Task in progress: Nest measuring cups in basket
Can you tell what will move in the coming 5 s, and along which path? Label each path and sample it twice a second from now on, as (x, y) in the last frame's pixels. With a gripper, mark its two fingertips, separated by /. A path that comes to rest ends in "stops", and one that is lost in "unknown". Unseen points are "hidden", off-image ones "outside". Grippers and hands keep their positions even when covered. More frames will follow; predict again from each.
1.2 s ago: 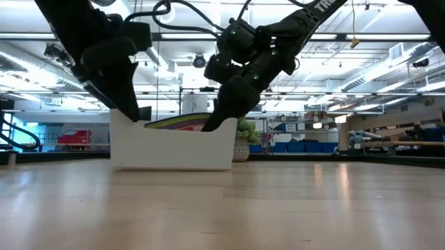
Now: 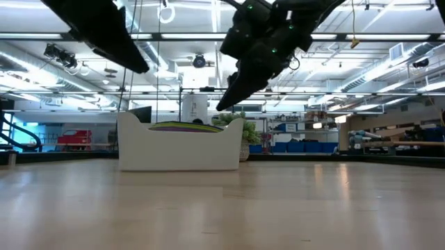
robot's left gripper: (141, 72)/(147, 72) (187, 70)/(183, 59) (187, 63)/(184, 59) (163, 54)/(160, 52) (131, 58)/(130, 56) (116, 63)/(115, 62) (111, 63)/(110, 62) (112, 62)/(112, 61) (112, 56)/(112, 56) (112, 46)/(111, 45) (112, 45)/(111, 45)
robot's right gripper: (220, 103)/(215, 107) (244, 92)/(239, 100) (272, 72)/(265, 81) (299, 52)/(290, 64) (308, 37)/(298, 50) (316, 28)/(306, 42) (324, 42)/(315, 53) (336, 45)/(327, 57) (343, 60)/(335, 72) (341, 46)/(335, 59) (341, 46)/(335, 59)

